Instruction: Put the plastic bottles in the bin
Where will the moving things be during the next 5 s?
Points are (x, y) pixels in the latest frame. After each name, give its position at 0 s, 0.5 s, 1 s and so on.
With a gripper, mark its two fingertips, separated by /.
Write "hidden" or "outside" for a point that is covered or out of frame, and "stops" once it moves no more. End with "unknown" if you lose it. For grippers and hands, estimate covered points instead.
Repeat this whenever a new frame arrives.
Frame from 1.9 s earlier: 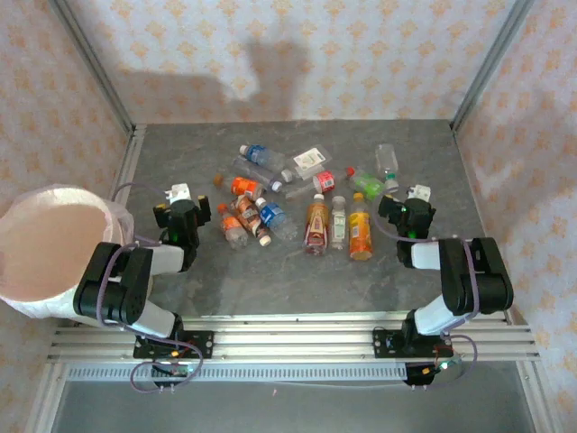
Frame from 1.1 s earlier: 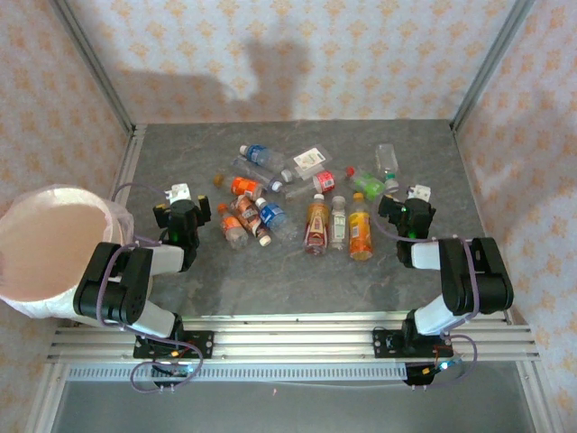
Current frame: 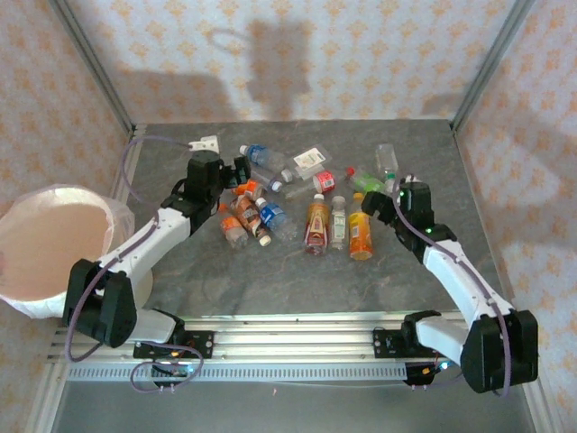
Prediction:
small clear bottle with white label: (338, 223) (338, 223) (338, 223) (338, 222) (339, 222) (341, 222) (325, 212) (308, 201) (292, 191) (285, 194) (285, 193)
orange juice bottle with yellow label: (360, 228) (360, 228) (359, 227) (360, 224) (362, 222) (365, 221) (368, 220) (370, 219) stops
robot's left gripper: (208, 164)/(241, 159) (228, 171)/(258, 165) (226, 179)/(256, 172) (224, 178)/(254, 172) (223, 179)/(254, 172) (222, 179)/(253, 173) (229, 177)/(259, 171) (264, 178)/(288, 173) (274, 188)/(299, 180) (277, 179)/(293, 173) (276, 176)/(286, 172)
robot's right gripper: (371, 199)/(399, 210) (340, 222)/(364, 227) (329, 224)/(350, 227) (331, 222)/(350, 225) (330, 218)/(347, 221) (333, 227)/(356, 230) (335, 231)/(351, 233) (311, 212)/(327, 209) (290, 208)/(305, 202) (286, 216)/(299, 208) (282, 218)/(300, 206)

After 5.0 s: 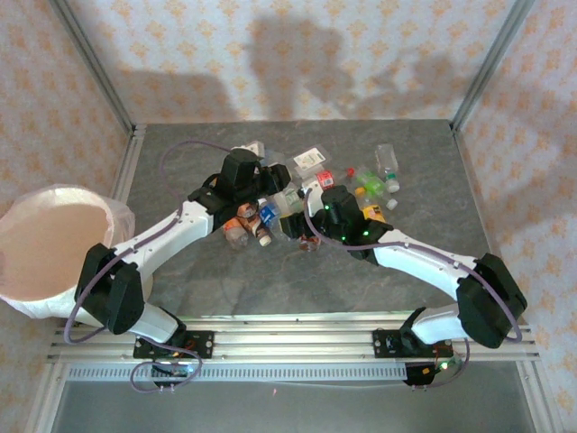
small clear bottle with white label: (285, 193) (225, 159) hidden hidden hidden hidden hidden hidden hidden hidden hidden
white lined bin: (68, 254) (68, 254) (68, 254) (68, 254) (77, 250) (80, 247) (84, 244) stops
robot's left gripper: (276, 176)/(287, 172) (204, 132)/(220, 127) (25, 183)/(42, 169) (49, 234)/(60, 220) (63, 218)/(72, 204) (72, 212)/(80, 198) (68, 223)/(80, 199) (62, 193)/(92, 157) (190, 171)/(226, 155) (206, 223)/(234, 206) (216, 232)/(238, 219)
robot's right gripper: (282, 218)/(300, 206) (293, 194)/(324, 179) (307, 189)/(340, 184) (308, 192)/(342, 186) (308, 195)/(341, 190) (307, 196)/(340, 191) (304, 197)/(337, 191) (304, 195)/(337, 190) (323, 192)/(357, 193) (337, 198)/(370, 203) (338, 198)/(371, 203)

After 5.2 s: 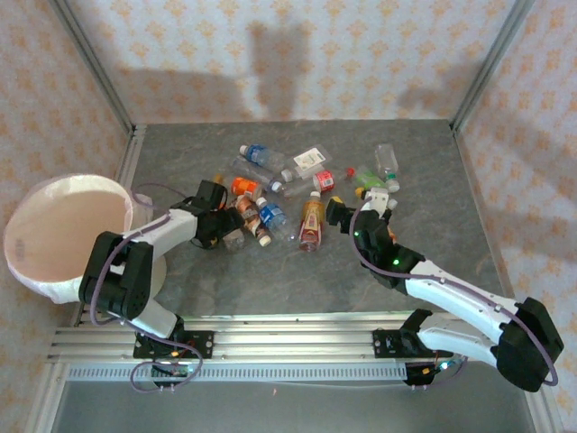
small bottle with orange cap: (230, 227) (226, 230) (225, 227) (227, 200) (232, 164) hidden (51, 187) (46, 229) (44, 239) hidden hidden
robot's left gripper: (215, 237)/(237, 223) (217, 237)/(236, 227) (220, 235)/(234, 228) (225, 210)/(239, 204) (210, 151)/(227, 147) (109, 153)/(130, 147) (32, 211)/(50, 200) (42, 257)/(54, 242) (44, 265)/(62, 238) (53, 231)/(76, 197) (138, 162)/(171, 140)
robot's right gripper: (338, 198)/(371, 204) (340, 198)/(372, 205) (337, 201)/(370, 207) (332, 202)/(365, 206) (331, 201)/(364, 204) (330, 201)/(364, 204) (319, 196)/(353, 194) (317, 199)/(351, 196) (317, 202)/(350, 198) stops

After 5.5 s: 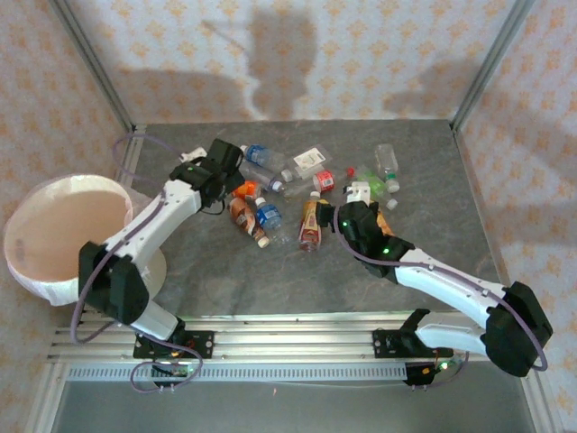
brown coffee bottle: (247, 222) (247, 223) (248, 226) (243, 220) (234, 206) (216, 189) (200, 179) hidden (92, 226) (100, 231) (111, 242)
robot's left gripper: (201, 196)/(229, 177) (223, 221)/(246, 206) (232, 219)/(248, 208) (231, 209)/(244, 201) (214, 188)/(228, 180) (196, 165)/(212, 157) (144, 149)/(164, 140) (70, 147)/(93, 136) (33, 189)/(53, 175) (60, 217)/(78, 205) (81, 233)/(100, 220)
robot's right gripper: (325, 201)/(359, 201) (326, 203)/(360, 203) (327, 204)/(361, 203) (322, 205)/(356, 203) (301, 206)/(332, 197) (299, 203)/(329, 193) (299, 205)/(329, 194) (296, 208)/(325, 196) stops

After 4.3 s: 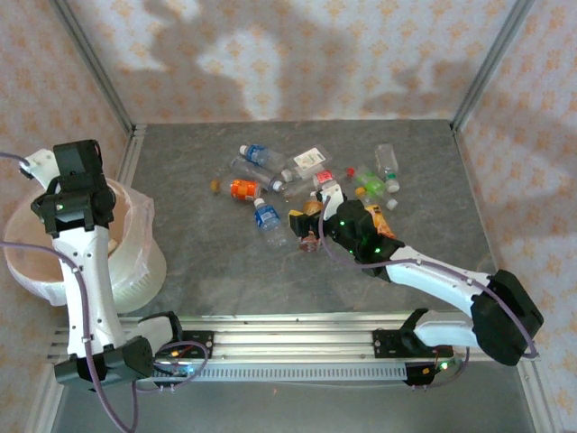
brown coffee bottle: (94, 226) (110, 240) (114, 245) hidden hidden hidden hidden (116, 257) stops
clear water bottle with blue label: (269, 224) (269, 224) (269, 224) (269, 224) (269, 224) (269, 224) (269, 224) (269, 224) (265, 223) (262, 219) (259, 202)
robot's left gripper: (44, 207)/(62, 193) (78, 229)/(95, 218) (75, 233)/(106, 210) (78, 219)/(110, 190) (170, 168)/(204, 150) (236, 167)/(270, 159) (244, 210)/(275, 199) (251, 227)/(279, 218) (254, 230)/(277, 224) (259, 226)/(277, 222) (260, 210)/(278, 207)
robot's right gripper: (293, 211)/(322, 197) (293, 211)/(322, 197) (294, 213)/(323, 199) (296, 215)/(325, 201) (306, 204)/(337, 197) (345, 201)/(375, 208) (337, 205)/(366, 211) (338, 204)/(367, 210) (332, 206)/(359, 210) (327, 205)/(354, 208) (319, 211)/(347, 212)

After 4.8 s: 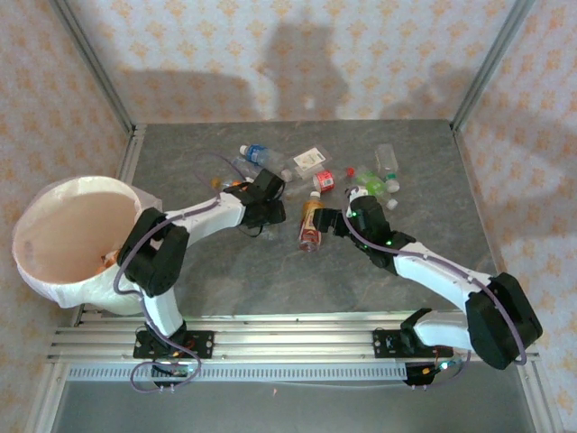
clear water bottle with blue label: (262, 214) (255, 183) (225, 152) (143, 138) (76, 147) hidden hidden hidden hidden hidden (106, 235)
robot's left gripper: (260, 218)/(278, 215) (258, 194)/(277, 191) (212, 150)/(234, 145) (136, 135)/(160, 125) (46, 187)/(60, 164) (73, 219)/(79, 197) (88, 225)/(91, 196) (88, 221)/(93, 183) (127, 184)/(141, 155) (169, 167)/(190, 147) (207, 161)/(232, 146)
robot's right gripper: (319, 212)/(346, 213) (320, 210)/(348, 212) (320, 210)/(348, 212) (319, 209)/(347, 211) (317, 209)/(345, 211) (317, 210)/(345, 211) (317, 210)/(345, 211) (315, 210)/(343, 213) (296, 222)/(325, 224) (300, 240)/(330, 239) (305, 234)/(324, 231)

